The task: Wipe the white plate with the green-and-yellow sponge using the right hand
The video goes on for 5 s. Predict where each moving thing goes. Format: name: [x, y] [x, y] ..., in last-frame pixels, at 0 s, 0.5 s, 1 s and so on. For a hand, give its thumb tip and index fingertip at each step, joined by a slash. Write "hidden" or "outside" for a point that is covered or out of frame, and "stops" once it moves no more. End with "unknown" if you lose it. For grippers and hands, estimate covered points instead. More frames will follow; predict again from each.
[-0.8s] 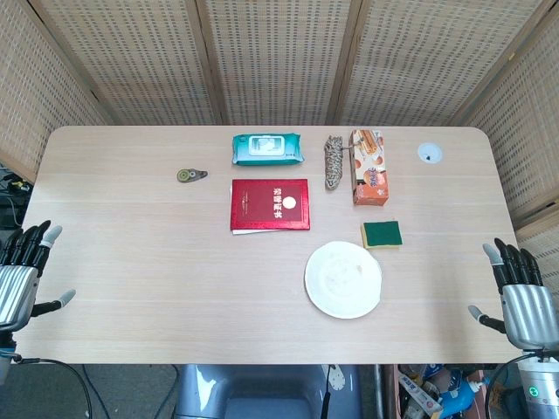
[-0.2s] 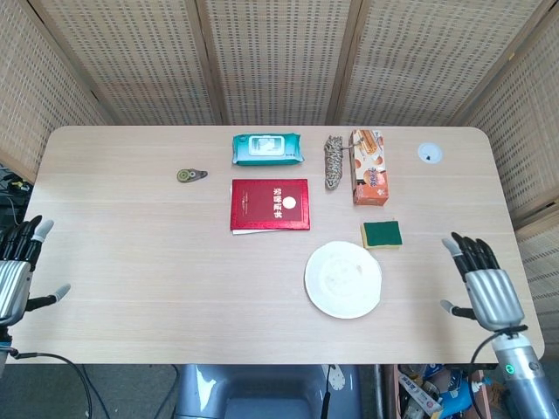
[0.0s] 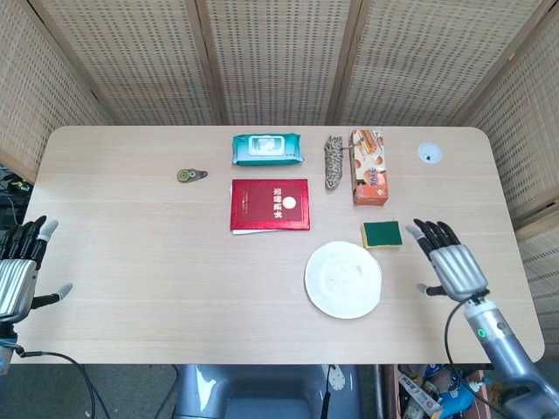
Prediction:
green-and-yellow sponge: [382, 234] [382, 234] [382, 234] [381, 235] [376, 229] [359, 232] [358, 244] [358, 251] [363, 253] [367, 256] [368, 259]
right robot hand: [418, 285]/[407, 227] [402, 267]/[389, 218] [391, 254]/[378, 212] [389, 251]/[376, 214] [382, 244]/[368, 209] [367, 247]/[344, 217] [367, 260]/[353, 230] [368, 270]/[348, 242] [373, 271]/[353, 243] [377, 272]/[359, 246] [378, 275]/[361, 250]

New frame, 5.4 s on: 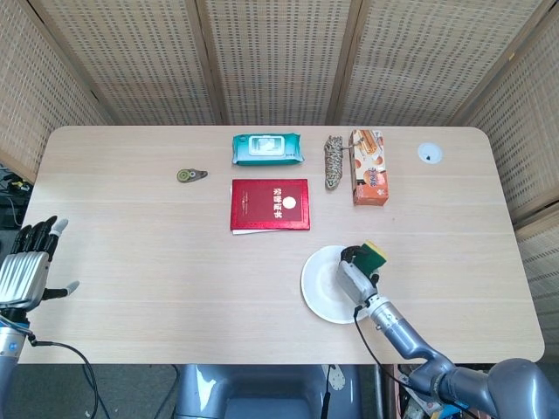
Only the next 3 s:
green-and-yellow sponge: [369, 259] [378, 260] [378, 262] [375, 264] [372, 263] [379, 249] [390, 235]
right robot hand: [376, 276]/[362, 251] [386, 277]/[370, 250] [386, 278]/[371, 252] [383, 280]/[370, 254] [380, 280]/[368, 254] [386, 266]/[376, 239] [397, 250]/[390, 223]

